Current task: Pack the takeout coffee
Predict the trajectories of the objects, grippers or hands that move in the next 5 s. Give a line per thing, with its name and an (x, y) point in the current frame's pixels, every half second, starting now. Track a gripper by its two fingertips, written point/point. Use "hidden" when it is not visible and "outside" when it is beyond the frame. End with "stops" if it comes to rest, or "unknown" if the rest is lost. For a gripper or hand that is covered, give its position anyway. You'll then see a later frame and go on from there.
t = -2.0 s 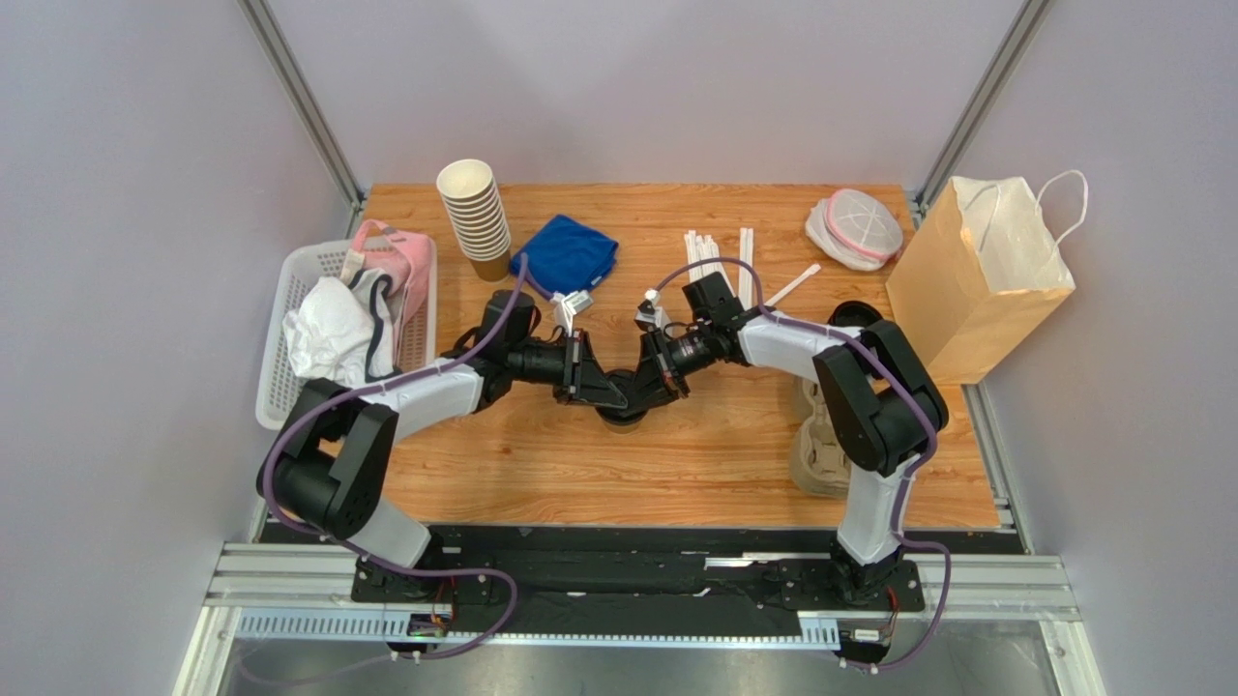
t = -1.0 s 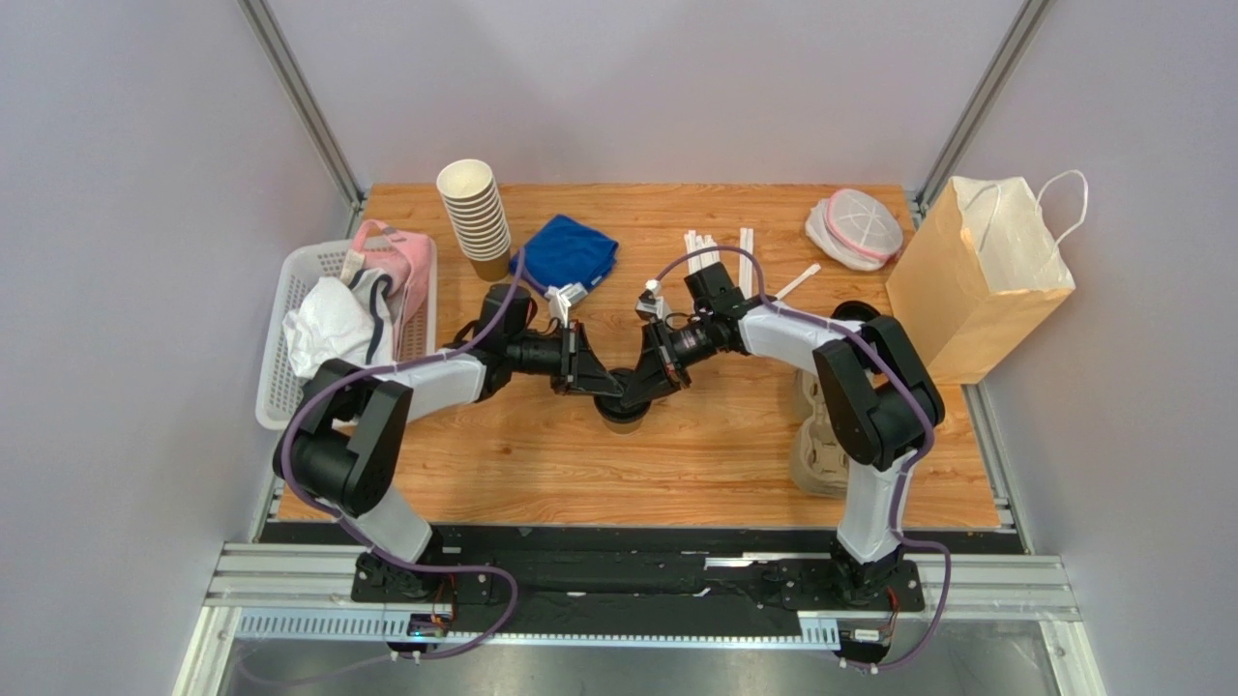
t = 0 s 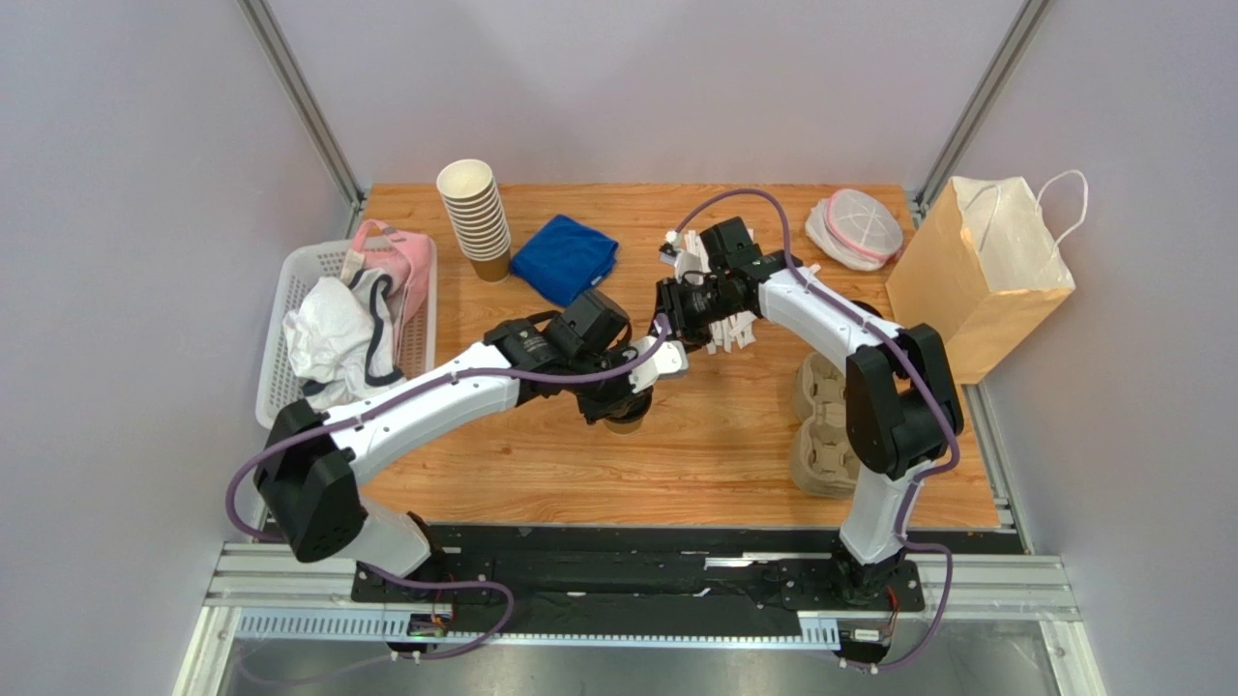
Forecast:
robot's right gripper: (639, 357)/(645, 359) (628, 362)/(633, 363) (627, 365)/(633, 366) (628, 366)/(634, 366) (627, 368)/(632, 369) (627, 371)/(632, 371) (624, 378)/(629, 378) (621, 384)/(624, 385) stops

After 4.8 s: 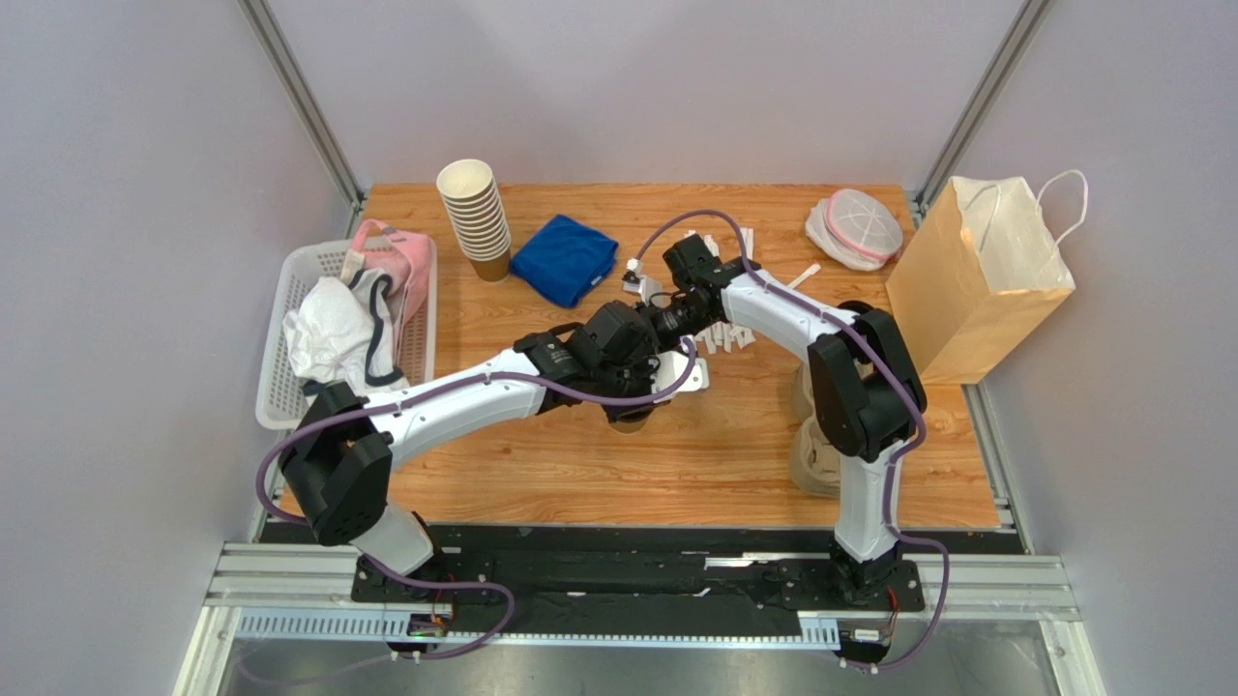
robot's left gripper: (645, 410)/(645, 410) (630, 410)/(631, 423) (581, 374)/(591, 389) (563, 407)/(572, 412) (558, 395)/(565, 396) (551, 389)/(557, 389) (546, 392)/(556, 390) (563, 427)/(566, 425) (592, 418)/(594, 417) (588, 414)/(592, 411) (562, 363)/(569, 362)
robot's right gripper: (618, 388)/(621, 388) (606, 370)/(615, 372) (647, 355)/(658, 356) (646, 395)/(652, 396) (630, 388)/(634, 388) (606, 363)/(610, 363) (635, 382)/(654, 382) (630, 416)/(645, 417) (623, 379)/(636, 381) (632, 340)/(647, 343) (648, 355)/(657, 356)

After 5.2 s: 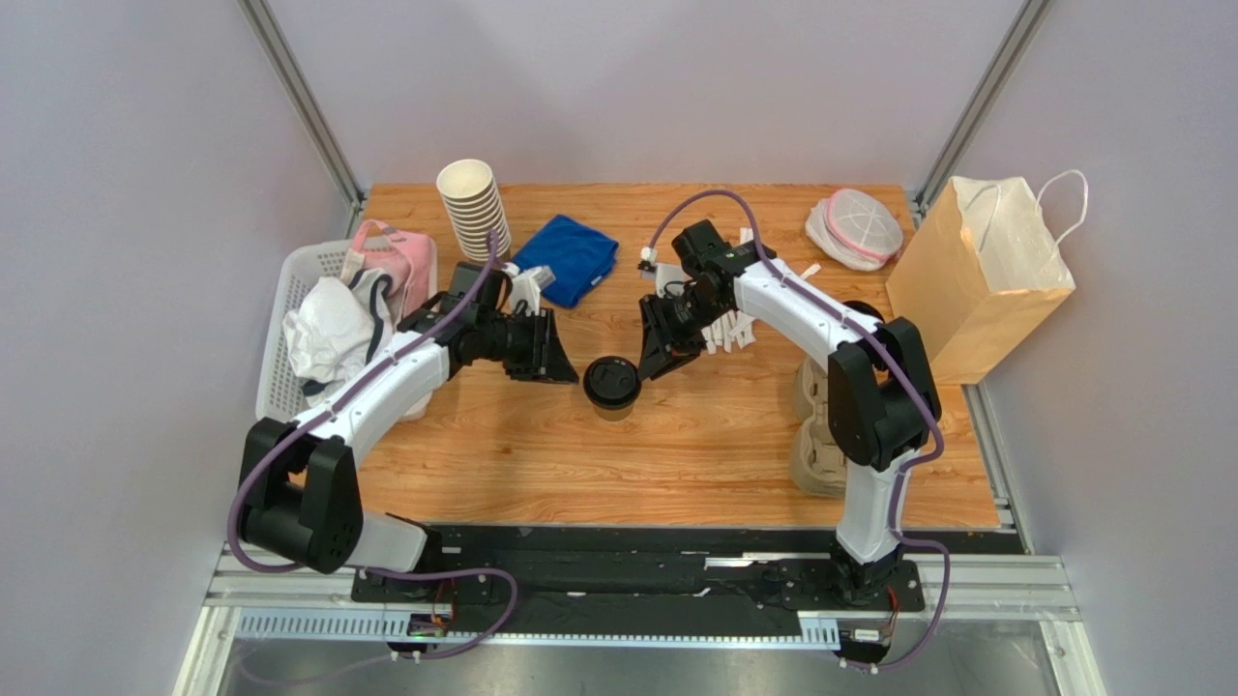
robot's left gripper: (570, 379)/(577, 379) (576, 379)/(583, 379) (576, 378)/(583, 378) (577, 376)/(584, 376) (580, 369)/(587, 368) (579, 375)/(583, 375) (585, 376)/(585, 376) (587, 374)/(587, 374) (587, 372)/(587, 372) (586, 373)/(587, 373) (585, 359)/(593, 359)

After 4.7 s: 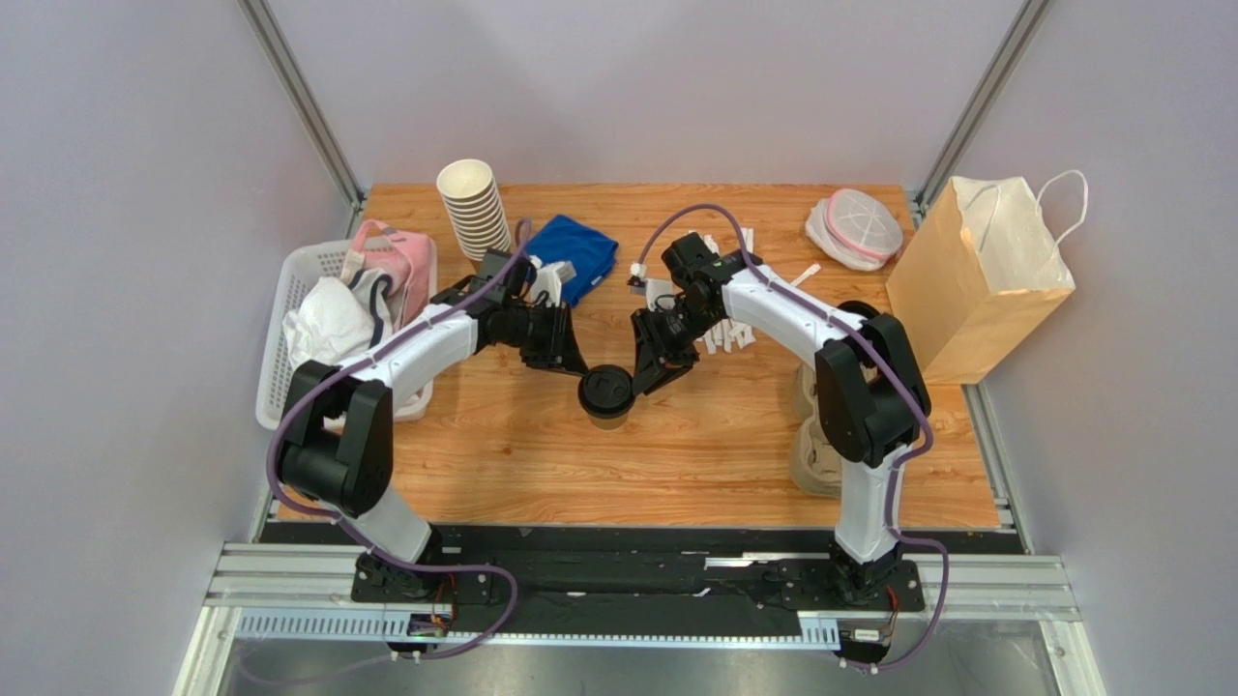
coffee cup with black lid: (607, 396) (607, 396) (607, 396) (621, 378) (634, 359) (635, 357) (636, 330) (634, 300) (634, 290) stops
robot's left gripper: (584, 372)/(588, 372) (573, 340)/(584, 339) (567, 422)/(569, 421) (598, 384)/(599, 383) (597, 345)/(601, 344) (602, 383)/(606, 382) (618, 349)/(622, 348) (613, 317)/(618, 316) (590, 310)/(605, 312) (559, 332)/(573, 345) (546, 338)/(562, 353)
robot's right gripper: (634, 392)/(643, 391) (642, 383)/(657, 382) (648, 386)/(662, 385) (651, 396)/(667, 395) (660, 393)/(676, 392) (654, 386)/(670, 387) (642, 356)/(656, 359) (638, 329)/(652, 332) (667, 312)/(683, 311) (814, 384)/(846, 379) (818, 407)/(836, 404)

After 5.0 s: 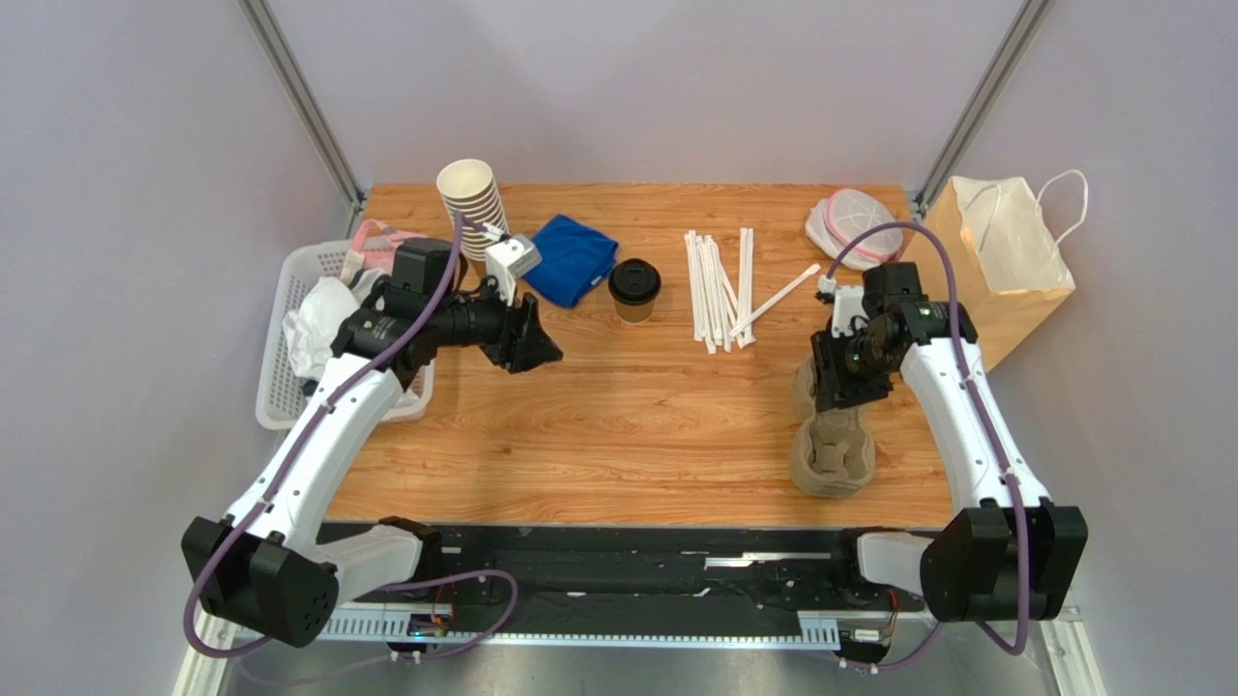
cardboard cup carrier: (834, 420) (834, 420) (834, 420) (834, 420) (834, 420) (834, 419) (838, 414) (838, 393) (744, 345) (571, 356) (539, 369)
robot's left gripper: (546, 338)/(562, 354) (546, 338)/(562, 353) (546, 337)/(562, 352) (546, 337)/(562, 351) (547, 336)/(563, 350) (547, 336)/(563, 350) (547, 336)/(564, 350) (546, 336)/(562, 349) (506, 285)/(522, 291) (440, 257)/(458, 255) (438, 269)/(455, 264)
robot's right gripper: (819, 407)/(837, 404) (812, 399)/(830, 397) (810, 403)/(827, 401) (806, 405)/(821, 402) (806, 405)/(815, 404) (809, 406)/(814, 405) (819, 403)/(819, 403) (820, 380)/(820, 380) (718, 335)/(718, 335) (546, 347)/(546, 347) (520, 360)/(520, 360)

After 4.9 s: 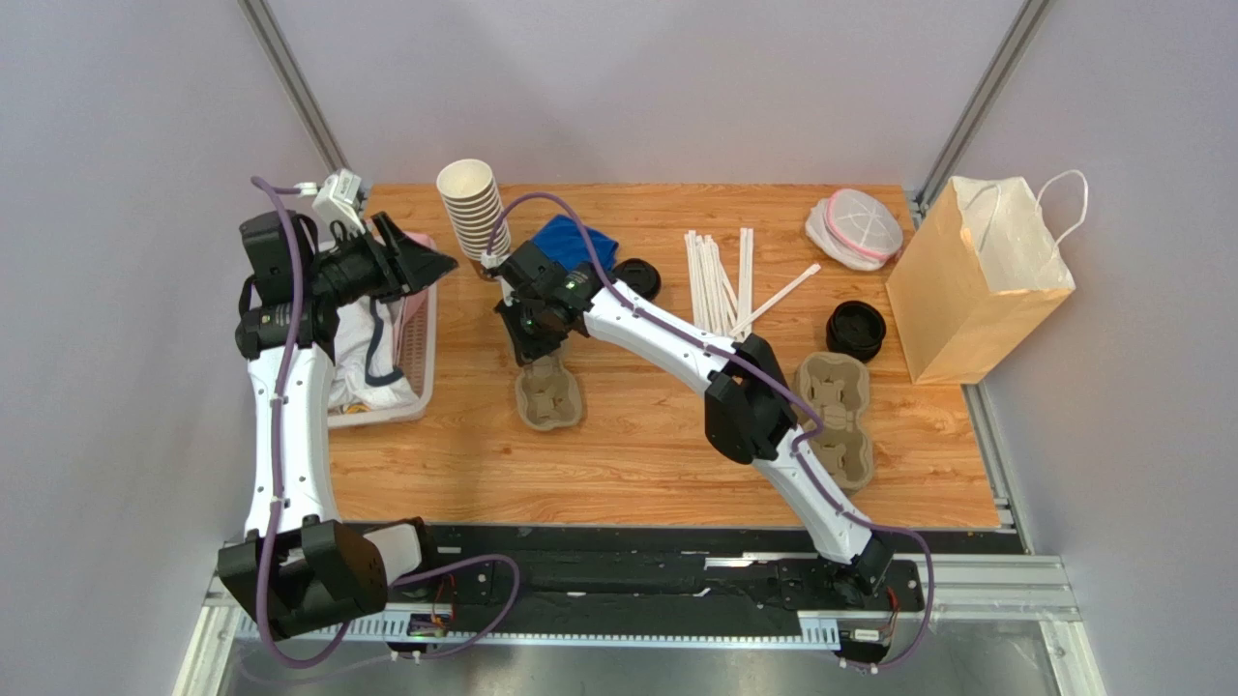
cardboard cup carrier: (542, 367) (529, 375) (520, 381) stops
brown paper bag: (977, 280) (977, 280) (977, 280) (977, 280) (977, 280) (977, 280) (974, 280) (967, 232) (873, 216) (764, 304) (742, 370)
robot's left gripper: (437, 265)/(454, 260) (442, 280)/(459, 273) (444, 282)/(469, 276) (485, 304)/(512, 313) (483, 301)/(511, 313) (484, 296)/(511, 307) (486, 289)/(512, 299) stops
robot's right gripper: (523, 360)/(523, 360) (506, 372)/(524, 366) (558, 282)/(601, 261) (890, 200)/(954, 201) (1066, 216)/(1145, 227) (1048, 249)/(1108, 260) (1035, 260)/(1085, 267) (1012, 248)/(1012, 248) (958, 179)/(958, 179) (837, 330)/(837, 330) (804, 382)/(804, 382)

